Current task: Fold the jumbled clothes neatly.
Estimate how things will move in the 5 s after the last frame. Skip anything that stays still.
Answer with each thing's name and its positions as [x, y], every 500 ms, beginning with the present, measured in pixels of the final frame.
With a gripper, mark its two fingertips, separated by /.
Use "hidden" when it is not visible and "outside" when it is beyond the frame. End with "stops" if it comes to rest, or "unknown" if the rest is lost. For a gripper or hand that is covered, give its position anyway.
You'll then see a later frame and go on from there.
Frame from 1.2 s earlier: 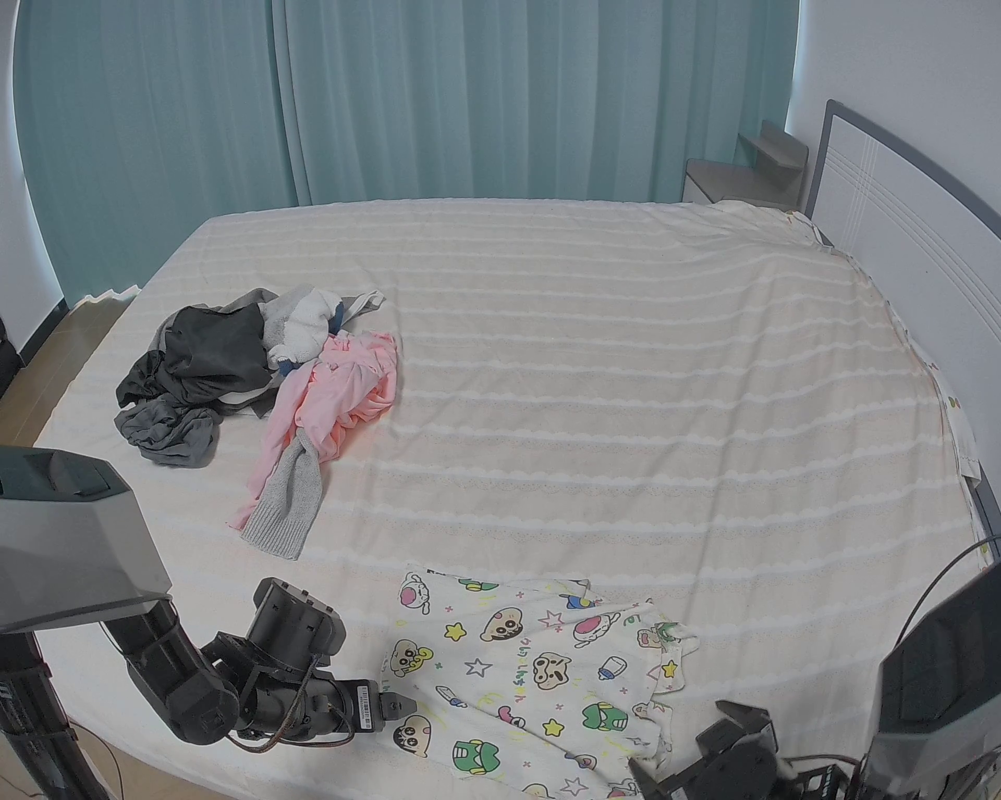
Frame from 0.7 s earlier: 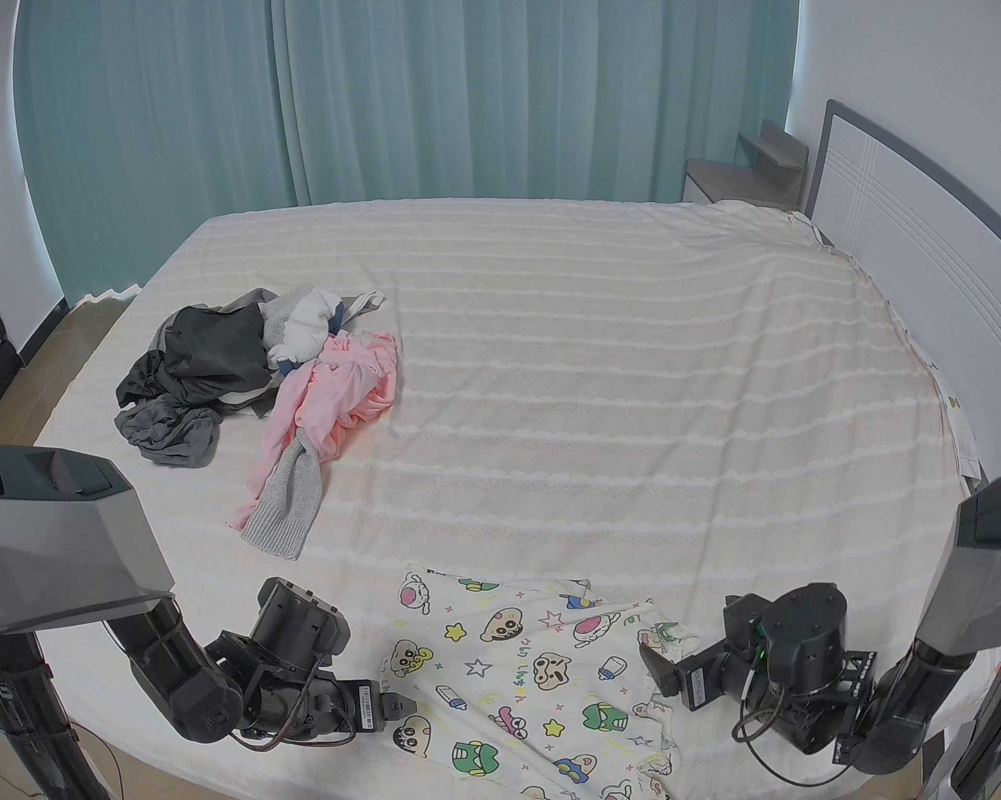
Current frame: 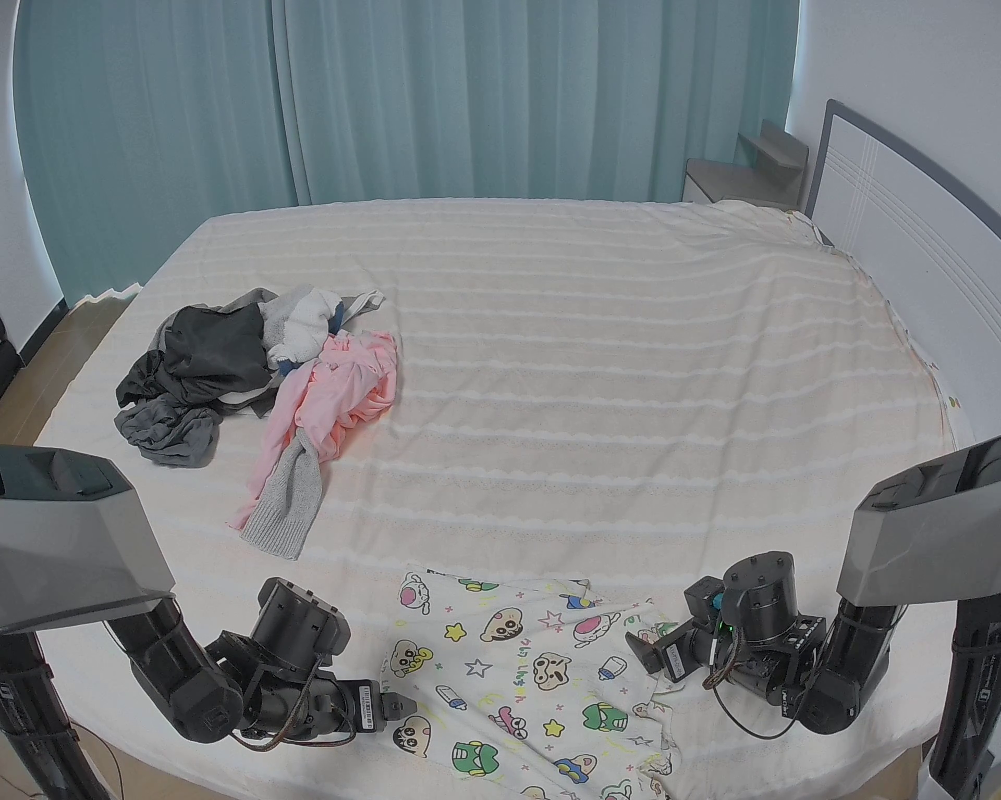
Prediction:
white cartoon-print shirt: [530, 694] [531, 692] [537, 688] [541, 687] [541, 688] [541, 688] [541, 688] [542, 688] [542, 688] [539, 687] [515, 681]
robot's left gripper: [336, 708]/[412, 706] [335, 708]/[411, 706] [335, 708]/[411, 707] [336, 708]/[412, 706] [336, 707]/[412, 705] [345, 683]/[419, 674] [372, 635]/[440, 652] [375, 646]/[433, 669] [406, 637]/[462, 654] [442, 646]/[454, 650] [404, 633]/[409, 634]
robot's right gripper: [630, 624]/[699, 581] [663, 599]/[669, 596] [670, 558]/[674, 557] [674, 518]/[677, 517] [679, 502]/[682, 500] [766, 500]/[769, 499] [884, 538]/[887, 537] [932, 537]/[933, 536] [946, 525]/[948, 524] stops

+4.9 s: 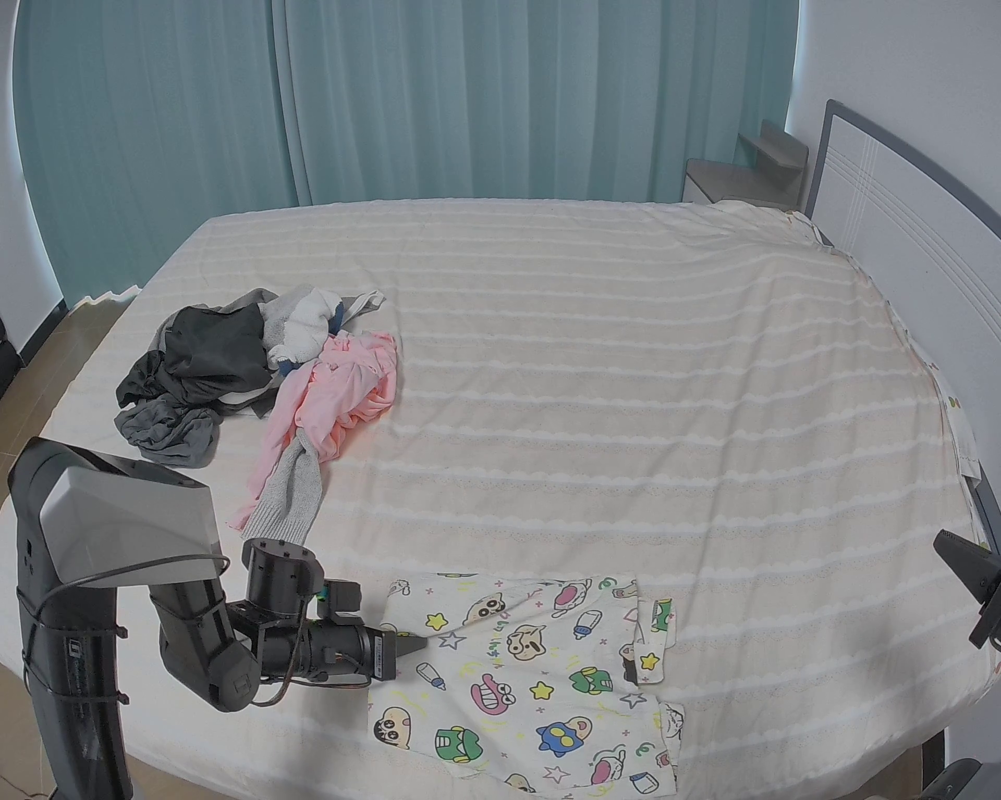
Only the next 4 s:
white cartoon-print shirt: [526, 684] [437, 658] [312, 622] [242, 606] [214, 603] [187, 601] stops
robot's left gripper: [417, 636]/[422, 637] [330, 611]/[334, 611] [191, 577]/[194, 576] [99, 582]/[100, 579] [86, 591]/[89, 574] [71, 558]/[69, 519] [41, 478]/[23, 441] [122, 520]/[50, 523] outside
robot's right gripper: [944, 527]/[945, 526] [940, 531]/[942, 530] [937, 534]/[939, 533] [936, 535]/[938, 534] [936, 537]/[937, 536] [943, 534]/[944, 534] [957, 586]/[959, 584] [965, 643]/[966, 642] [960, 664]/[963, 662]

